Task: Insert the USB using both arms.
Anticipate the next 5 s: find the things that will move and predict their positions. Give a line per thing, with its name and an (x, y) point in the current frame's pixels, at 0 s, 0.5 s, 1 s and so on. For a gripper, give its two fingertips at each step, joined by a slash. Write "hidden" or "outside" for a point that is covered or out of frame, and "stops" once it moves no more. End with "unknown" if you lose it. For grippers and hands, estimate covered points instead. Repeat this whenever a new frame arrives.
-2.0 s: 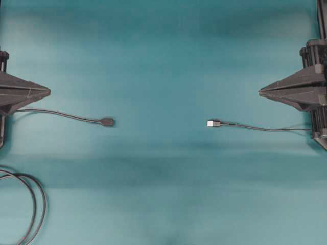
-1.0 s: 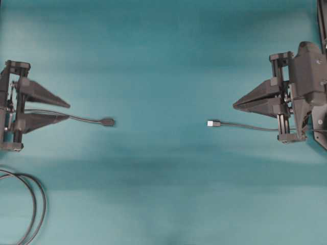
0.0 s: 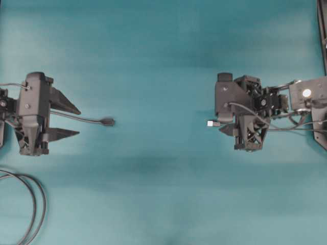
robot's left gripper: (80, 110)/(78, 136) (86, 111)/(84, 138) (90, 109)/(87, 139) (89, 108)/(87, 139) (91, 109)/(89, 139) (95, 109)/(92, 140) (95, 105)/(92, 135) (104, 109)/(101, 137) (109, 109)/(106, 135) (105, 112)/(103, 134) (106, 119)/(105, 132)
robot's right gripper: (218, 132)/(218, 112) (217, 133)/(217, 114) (215, 130)/(216, 113) (215, 131)/(217, 114) (219, 134)/(220, 118) (221, 134)/(221, 125) (221, 134)/(221, 125) stops

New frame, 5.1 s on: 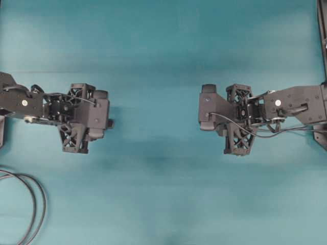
black USB socket: (107, 124) (109, 124) hidden (106, 121) (103, 118) (102, 113) (120, 111) (136, 111) (145, 108) (149, 109) (150, 111)
silver-tipped USB plug: hidden hidden hidden hidden hidden (201, 78) (199, 73) (187, 79) (177, 87) (170, 94) (166, 100)
robot's left gripper: (107, 119)/(106, 132) (109, 121)/(108, 130) (107, 122)/(106, 130) (101, 123)/(101, 131) (93, 114)/(94, 121) (101, 112)/(101, 114) (120, 110)/(119, 110) (137, 111)/(136, 111) (146, 109)/(146, 109) (149, 108)/(150, 107) (150, 112)/(151, 112)
robot's right gripper: (219, 134)/(219, 126) (219, 135)/(219, 126) (216, 134)/(216, 125) (214, 133)/(213, 124) (216, 119)/(215, 110) (205, 84)/(203, 74) (205, 80)/(204, 72) (194, 85)/(192, 78) (184, 92)/(182, 85) (176, 103)/(173, 97) (172, 105)/(169, 99)

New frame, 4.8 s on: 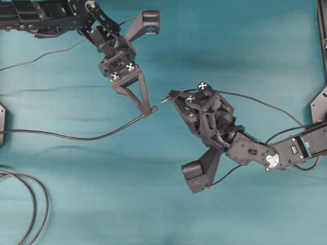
black USB socket: (150, 111) (150, 112) (150, 113) (150, 114) (151, 115) (147, 117) (145, 118) (147, 118) (148, 119) (149, 116) (153, 112)
silver-tipped USB plug: (168, 98) (163, 103) (162, 105) (162, 106) (161, 108) (161, 110) (162, 112) (161, 113) (160, 113) (161, 111) (163, 108)
robot's left gripper: (150, 112)/(150, 112) (150, 112)/(151, 112) (150, 114)/(150, 113) (150, 114)/(151, 114) (154, 115)/(154, 114) (147, 118)/(147, 118) (147, 116)/(147, 116) (147, 119)/(147, 119) (148, 119)/(149, 119) (151, 116)/(151, 116) (154, 109)/(154, 109)
robot's right gripper: (175, 104)/(172, 98) (170, 108)/(167, 102) (170, 111)/(166, 105) (169, 111)/(165, 106) (165, 115)/(162, 110) (170, 116)/(167, 110) (170, 119)/(167, 113) (170, 118)/(167, 112) (168, 119)/(164, 114) stops

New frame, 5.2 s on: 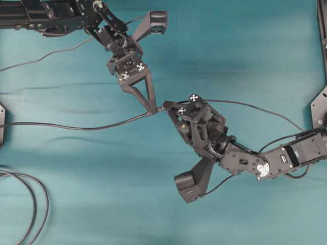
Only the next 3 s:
black USB socket: (154, 111) (157, 109) (158, 107) (155, 110) (159, 119) (158, 122) (158, 125)
silver-tipped USB plug: (164, 107) (165, 106) (167, 104) (166, 107) (169, 117) (167, 121) (167, 124)
robot's left gripper: (158, 107)/(159, 107) (160, 106)/(161, 105) (161, 107)/(162, 106) (156, 110)/(158, 114) (161, 114)/(162, 120) (159, 111)/(161, 127) (150, 93)/(153, 119)
robot's right gripper: (167, 119)/(164, 113) (169, 116)/(166, 111) (172, 121)/(167, 95) (181, 128)/(189, 94) (186, 117)/(199, 83) (187, 116)/(200, 83) (190, 113)/(204, 79)

